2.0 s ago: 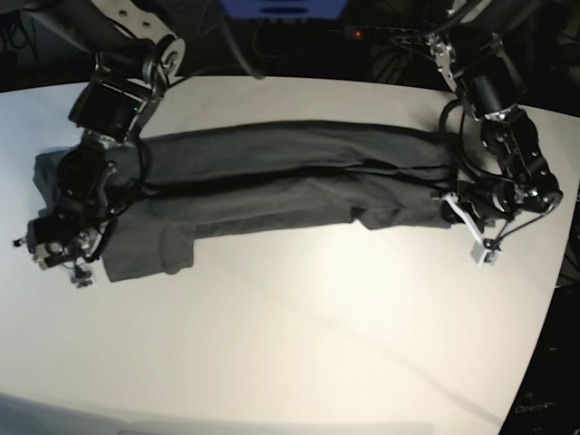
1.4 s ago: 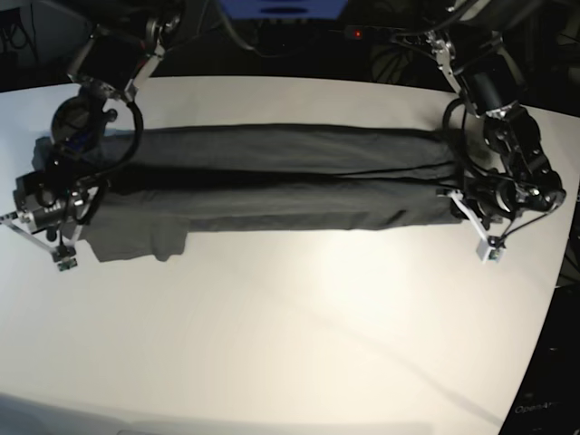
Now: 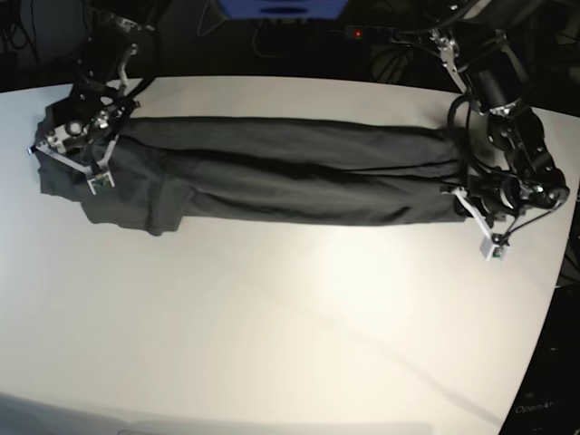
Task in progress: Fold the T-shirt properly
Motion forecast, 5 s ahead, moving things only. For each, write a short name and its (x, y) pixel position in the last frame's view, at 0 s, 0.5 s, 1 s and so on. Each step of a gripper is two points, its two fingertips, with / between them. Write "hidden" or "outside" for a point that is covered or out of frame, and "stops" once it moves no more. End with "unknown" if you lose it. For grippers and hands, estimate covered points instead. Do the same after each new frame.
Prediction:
dark grey T-shirt: (246, 171) (250, 164) (254, 160) (258, 160) (262, 160) stops
robot's left gripper: (462, 202)/(460, 202) (470, 200)/(468, 200) (472, 200)/(470, 199) (481, 195)/(479, 194) stops
robot's right gripper: (90, 132)/(88, 133) (60, 140)/(58, 140) (78, 119)/(76, 120) (83, 125)/(80, 126) (86, 123)/(45, 132) (42, 143)/(0, 148) (49, 186)/(13, 187) (92, 221)/(66, 220) (117, 226)/(92, 225) (121, 220)/(97, 217) (120, 214)/(120, 214)

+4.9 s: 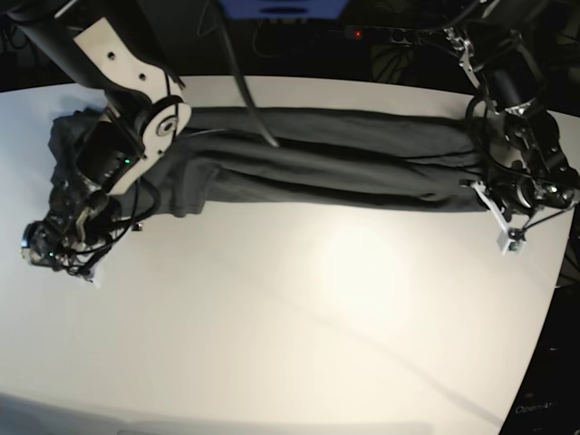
robot's right gripper: (119, 213)/(110, 212) (115, 216)/(115, 216) (120, 218)/(97, 215) (125, 209)/(99, 203) (129, 214)/(127, 213) (101, 203)/(99, 203) (97, 194)/(95, 195) (108, 159)/(107, 159) (101, 134)/(100, 134) (90, 134)/(82, 137) (89, 125)/(52, 135)

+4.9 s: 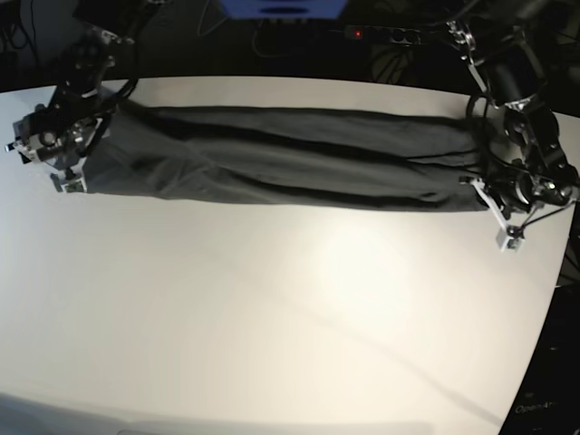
dark grey T-shirt: (269, 157) (268, 154) (266, 149) (267, 148) (271, 147) (273, 147) (273, 147) (274, 147) (275, 147) (275, 147) (272, 151)
robot's left gripper: (483, 191)/(481, 191) (484, 191)/(475, 189) (499, 188)/(472, 181) (500, 187)/(472, 180) (502, 182)/(500, 181) (504, 180)/(503, 180) (518, 166)/(499, 160) (530, 173)/(492, 160) (509, 171)/(508, 170) (523, 166)/(522, 165) (530, 162)/(528, 161)
robot's right gripper: (89, 121)/(51, 132) (84, 118)/(50, 129) (78, 120)/(43, 132) (58, 162)/(21, 180) (53, 169)/(52, 170) (72, 165)/(71, 165) (70, 175)/(69, 175) (74, 172)/(74, 172) (88, 172)/(87, 172) (101, 164)/(100, 164) (116, 165)/(116, 165)

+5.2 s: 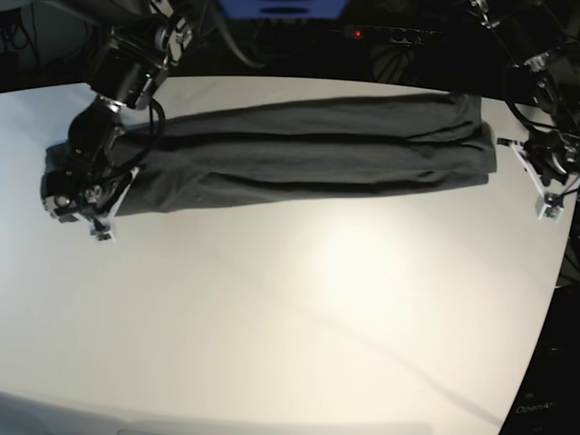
dark grey T-shirt: (270, 153) (270, 153) (267, 153) (267, 153) (267, 153) (264, 154) (261, 155) (252, 156) (246, 157) (244, 162) (236, 162)
robot's left gripper: (530, 160)/(529, 160) (502, 150)/(501, 149) (489, 155)/(488, 155) (507, 164)/(489, 160) (487, 153)/(471, 150) (476, 155)/(461, 153) (461, 155)/(459, 155) (432, 162)/(430, 162) (397, 161)/(395, 161) (424, 216)/(421, 215) (375, 205)/(373, 204)

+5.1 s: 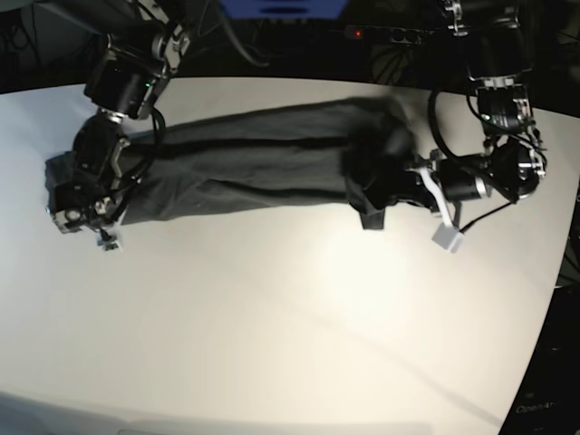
dark grey T-shirt: (235, 161) (221, 165) (217, 166) (215, 163) (215, 161) (217, 160) (221, 160) stops
robot's left gripper: (374, 199)/(372, 198) (327, 195)/(324, 195) (316, 207)/(312, 208) (274, 192)/(270, 192) (267, 192)/(263, 193) (256, 184)/(252, 185) (249, 181)/(218, 191) (255, 183)/(224, 193) (244, 200)/(212, 210) (234, 180)/(202, 189) (233, 169)/(203, 182)
robot's right gripper: (117, 182)/(117, 182) (121, 186)/(121, 186) (122, 186)/(122, 187) (126, 187)/(125, 187) (129, 187)/(128, 187) stops

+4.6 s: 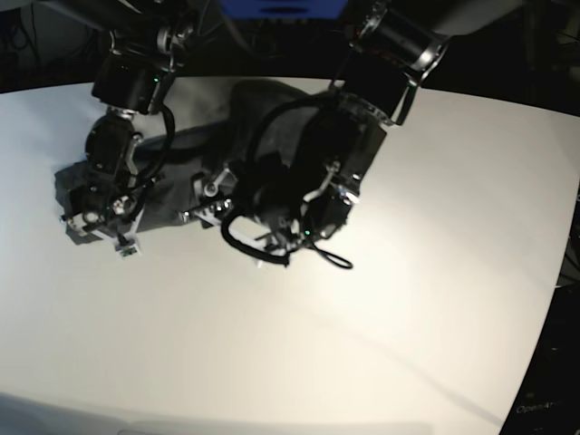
robot's left gripper: (235, 182)/(203, 191) (246, 164)/(222, 178) (268, 191)/(267, 192) (254, 195)/(239, 198) (271, 209)/(254, 205) (281, 256)/(268, 243) (278, 270)/(270, 254) (286, 248)/(278, 232) (268, 246)/(263, 228) (257, 206)/(255, 188) (262, 208)/(261, 191)

